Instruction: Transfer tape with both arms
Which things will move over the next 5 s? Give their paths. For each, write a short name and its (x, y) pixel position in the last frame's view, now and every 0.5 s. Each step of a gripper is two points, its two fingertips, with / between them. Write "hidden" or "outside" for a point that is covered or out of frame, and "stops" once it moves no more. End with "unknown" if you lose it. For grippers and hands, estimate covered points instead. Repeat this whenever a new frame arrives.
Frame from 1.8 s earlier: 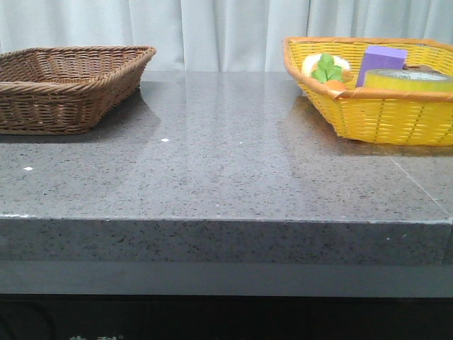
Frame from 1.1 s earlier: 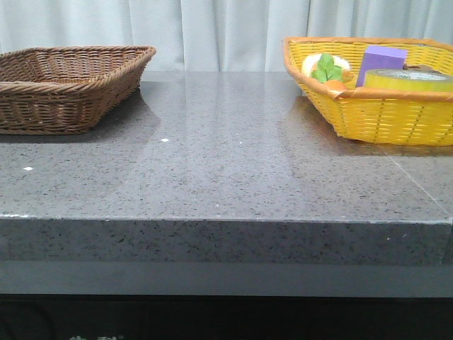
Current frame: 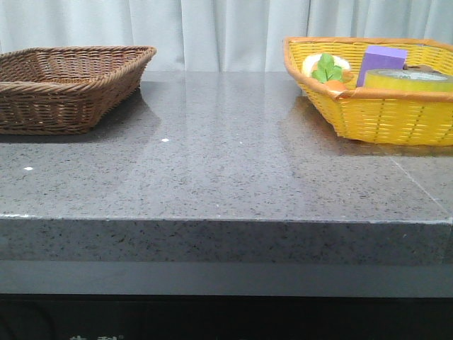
yellow tape roll: (410, 96) (410, 96) (410, 96) (410, 96) (410, 96) (410, 96) (411, 90) (413, 43) (328, 3) (227, 36) (204, 105)
robot's right gripper: outside outside outside outside outside (436, 71)/outside (435, 96)/(451, 98) (450, 45)/outside outside (232, 35)/(248, 35) (231, 100)/(244, 97)

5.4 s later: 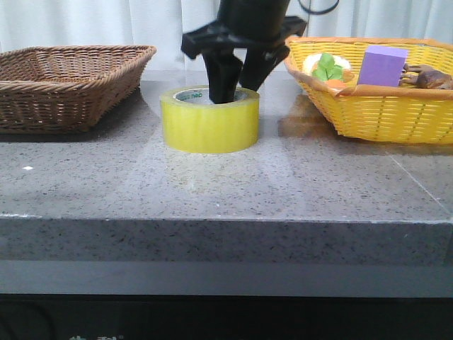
yellow tape roll: (210, 119) (210, 119) (210, 119) (210, 119) (210, 119) (210, 119) (210, 119) (210, 119) (196, 94) (174, 51) (151, 10)
robot's left gripper: outside outside outside outside outside (185, 36)/(222, 48) (205, 83)/(239, 93) (209, 116)/(242, 127) (218, 121)/(231, 125) (225, 68)/(236, 70) (171, 8)/(182, 9)
robot's right gripper: (225, 97)/(251, 90) outside outside outside stops

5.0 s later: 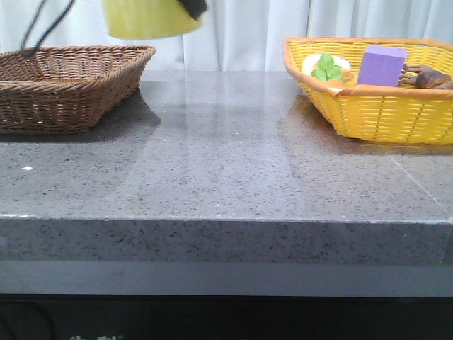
yellow tape roll: (151, 10) (99, 37) (47, 63) (44, 76) (50, 85) stops
robot's left gripper: (173, 9)/(184, 10) (78, 5)/(89, 6) (60, 62)/(71, 63) (54, 64)/(80, 67) (53, 31)/(85, 31) outside outside outside outside outside outside

